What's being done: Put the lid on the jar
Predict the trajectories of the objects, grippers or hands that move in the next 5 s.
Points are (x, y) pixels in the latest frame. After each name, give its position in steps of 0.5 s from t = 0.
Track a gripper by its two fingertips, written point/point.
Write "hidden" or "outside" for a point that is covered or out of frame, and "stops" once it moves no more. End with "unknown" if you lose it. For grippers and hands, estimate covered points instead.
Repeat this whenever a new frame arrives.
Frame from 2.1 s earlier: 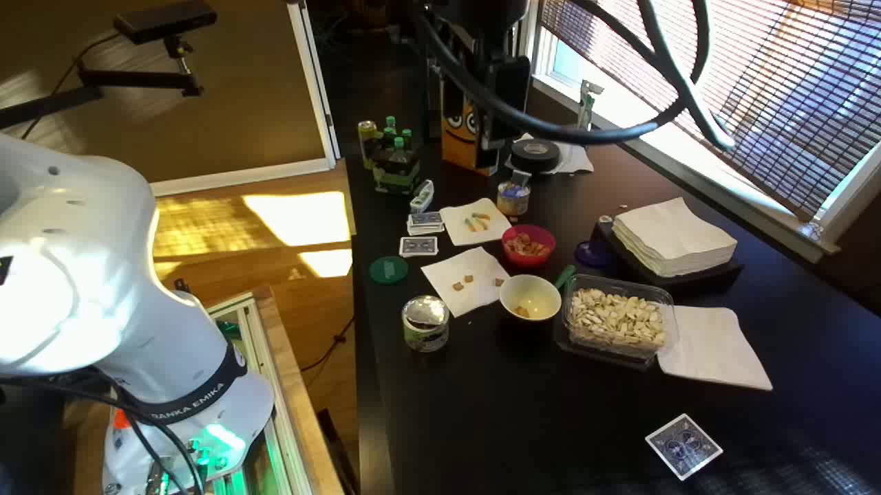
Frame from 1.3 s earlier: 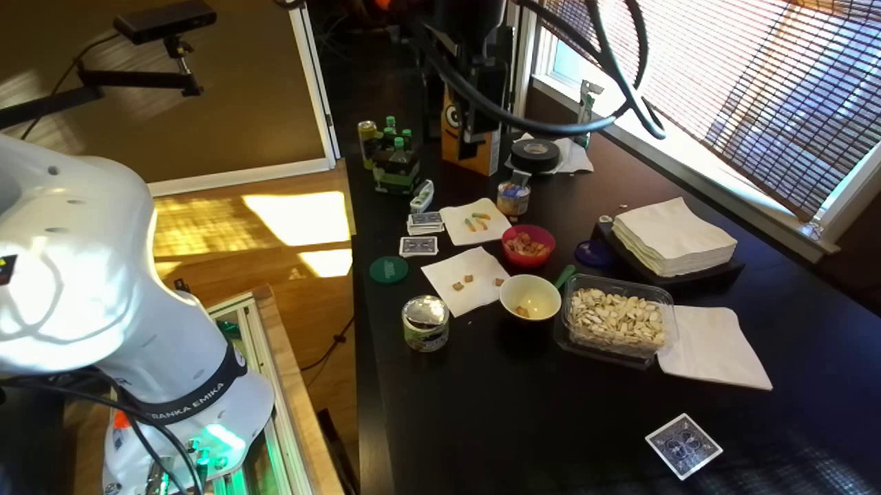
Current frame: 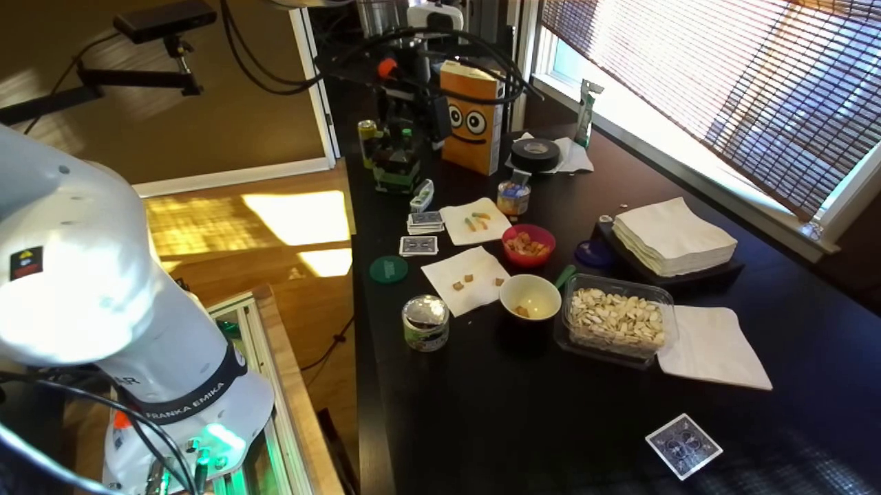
gripper: (438, 161)/(403, 149) (435, 160)/(398, 151) (411, 171)/(371, 169) (407, 204)/(368, 208) (400, 233)/(362, 238) (400, 234)/(362, 239) (399, 249)/(361, 245) (392, 263)/(360, 248) (388, 273)/(364, 253) (390, 282)/(370, 260) (394, 282)/(377, 258)

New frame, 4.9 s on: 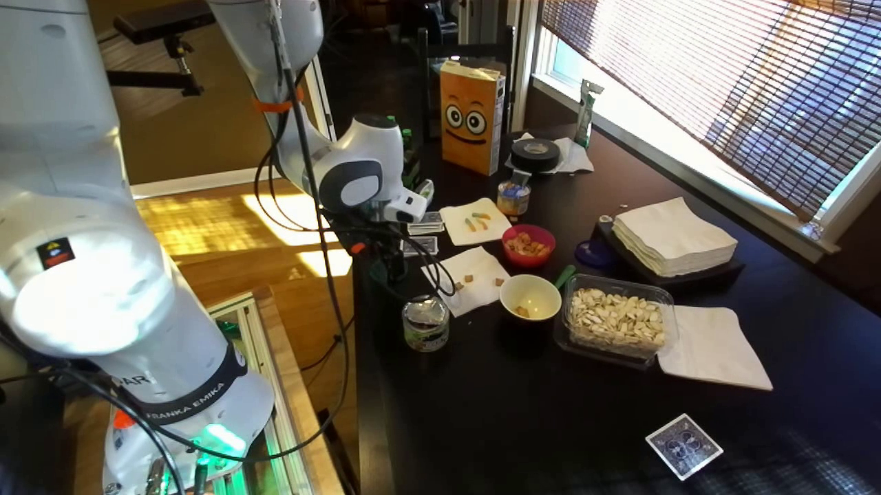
green plastic lid: (390, 269) (390, 269) (390, 269) (389, 269) (388, 267) (389, 261) (389, 256) stops
gripper: (393, 281)/(375, 258) (398, 280)/(382, 257) (397, 281)/(381, 257) (398, 281)/(382, 257) (398, 280)/(385, 260) (397, 276)/(392, 268) (395, 275)/(394, 275) (398, 267)/(393, 260) (400, 251)/(385, 232) stops

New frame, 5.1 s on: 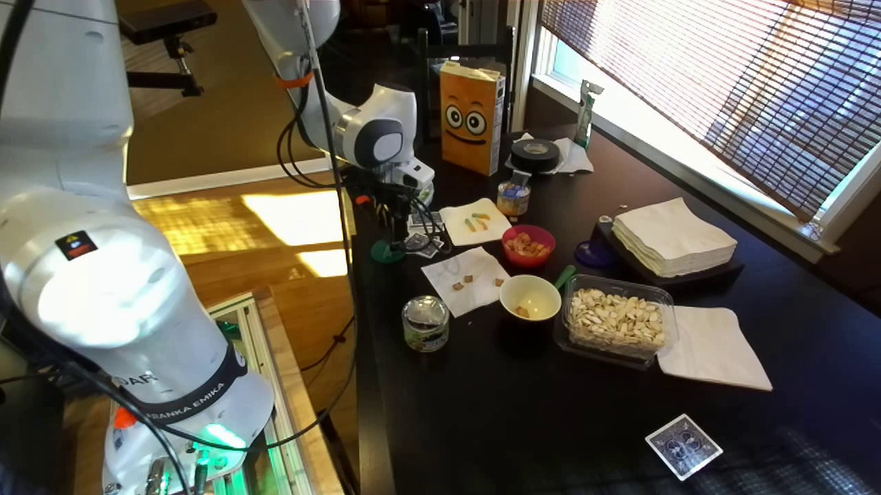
gripper: (395, 249)/(385, 228) (392, 254)/(386, 236) (393, 254)/(390, 236) (394, 259)/(392, 241) (394, 257)/(393, 243) (395, 250)/(394, 244) (395, 247)/(395, 246) (396, 251)/(396, 250) (393, 250)/(394, 250) stops

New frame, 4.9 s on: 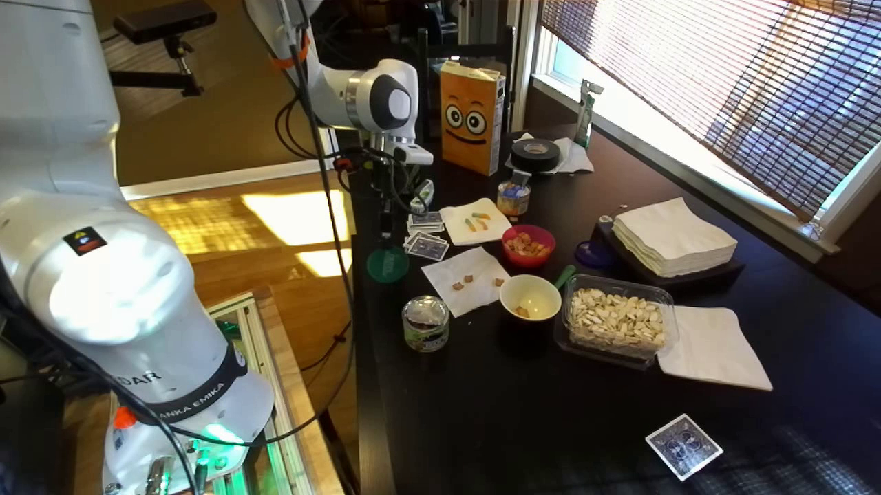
green plastic lid: (388, 265) (389, 258) (396, 258) (399, 258) (401, 263) (406, 277) (412, 292) (424, 295) (429, 302) stops
gripper: (388, 247)/(389, 247) (390, 240)/(390, 240) (400, 239)/(400, 239) (400, 239)/(400, 239) (400, 243)/(401, 243) (411, 257)/(411, 257) (415, 273)/(416, 272) (426, 276)/(427, 275) (431, 282)/(432, 282) (432, 287)/(433, 287) (431, 291)/(431, 291)

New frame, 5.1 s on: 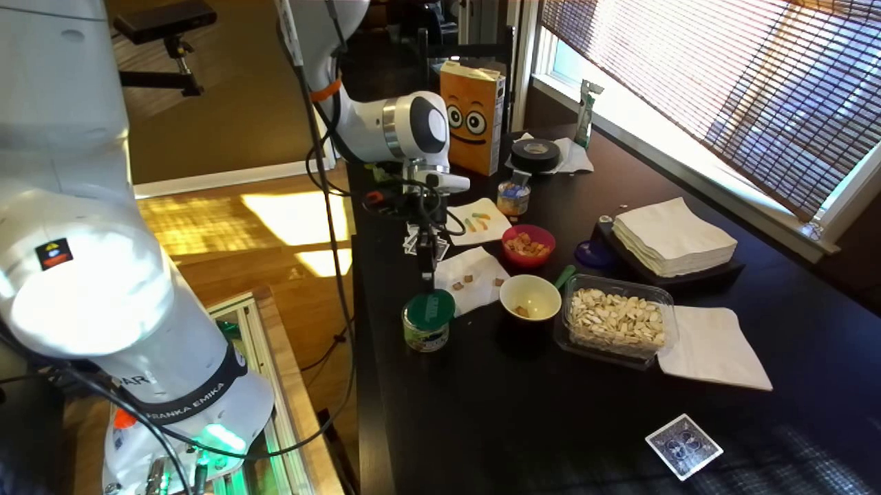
gripper: (431, 291)/(431, 291) (430, 292)/(430, 292) (426, 294)/(427, 293) (425, 295)/(426, 294) (423, 293)/(428, 288) (418, 284)/(429, 276) (414, 301)/(428, 280) (426, 292)/(437, 263) (430, 284)/(436, 253) (424, 270)/(421, 237) (402, 260)/(397, 227)

